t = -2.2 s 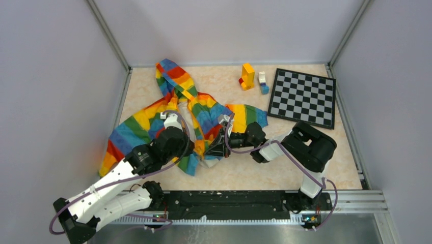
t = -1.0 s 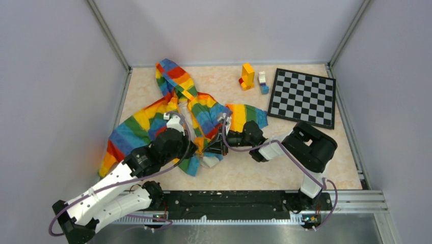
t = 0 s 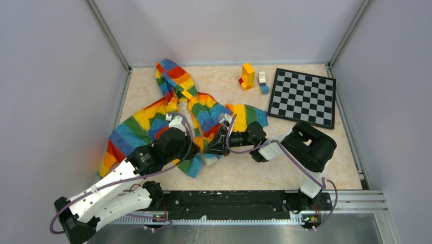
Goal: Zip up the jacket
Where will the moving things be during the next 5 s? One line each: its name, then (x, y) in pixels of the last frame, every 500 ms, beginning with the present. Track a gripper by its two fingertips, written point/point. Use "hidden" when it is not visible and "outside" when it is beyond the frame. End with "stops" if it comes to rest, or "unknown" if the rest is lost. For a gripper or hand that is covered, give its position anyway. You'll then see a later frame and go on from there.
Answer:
robot's left gripper: (199, 149)/(199, 149) (198, 150)/(200, 150) (188, 148)/(204, 146) (188, 152)/(203, 148) (183, 142)/(195, 135) (179, 145)/(185, 140) (184, 160)/(192, 155) (188, 165)/(194, 160) (190, 163)/(193, 161) (192, 162)/(192, 162) (193, 164)/(193, 164)

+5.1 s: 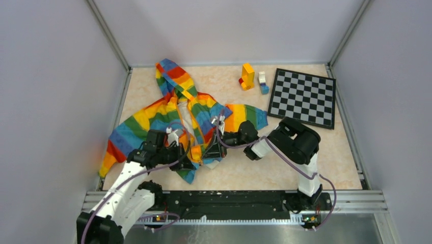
robot's left gripper: (195, 168)/(195, 168) (197, 170)/(197, 170) (204, 173)/(204, 173) (206, 175)/(206, 175) (214, 176)/(214, 176) (215, 176)/(217, 176) (208, 169)/(217, 170) (215, 166)/(217, 167) (214, 168)/(215, 168) (215, 164)/(219, 165) (220, 167)/(223, 167)
robot's right gripper: (200, 158)/(200, 158) (201, 162)/(201, 162) (202, 165)/(202, 165) (205, 167)/(205, 167) (214, 167)/(214, 167) (217, 162)/(217, 162) (216, 161)/(216, 161) (216, 161)/(216, 161) (217, 160)/(218, 160) (218, 152)/(223, 152) (227, 150)/(232, 150)

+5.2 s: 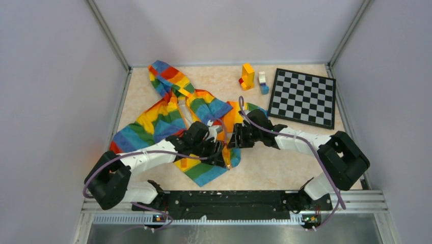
robot's left gripper: (220, 165)/(226, 166) (221, 167)/(223, 167) (219, 172)/(220, 172) (220, 169)/(220, 169) (218, 173)/(218, 173) (218, 173)/(218, 173) (218, 173)/(218, 173) (217, 174)/(217, 174) (215, 176)/(215, 176) (213, 177)/(214, 177) (214, 170)/(221, 169)
robot's right gripper: (228, 147)/(234, 147) (237, 146)/(242, 144) (229, 164)/(232, 164) (227, 170)/(231, 171) (227, 171)/(231, 172) (227, 171)/(230, 171) (228, 170)/(228, 170) (221, 166)/(221, 166) (221, 165)/(223, 165) (225, 173)/(232, 171) (231, 161)/(236, 159)

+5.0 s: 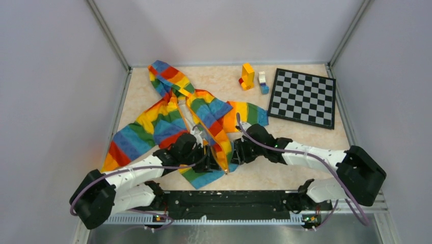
robot's left gripper: (213, 170)/(220, 169) (213, 172)/(220, 170) (215, 171)/(221, 169) (215, 173)/(219, 172) (217, 172)/(217, 172) (217, 172)/(217, 172) (223, 173)/(223, 173) (229, 174)/(229, 174) stops
robot's right gripper: (231, 162)/(235, 160) (227, 166)/(230, 164) (224, 163)/(224, 163) (220, 159)/(220, 159) (217, 158)/(217, 158) (212, 159)/(212, 159) (216, 160)/(216, 160) (222, 161)/(224, 162) (229, 153)/(236, 153) (232, 165)/(234, 165) (229, 168)/(231, 168)

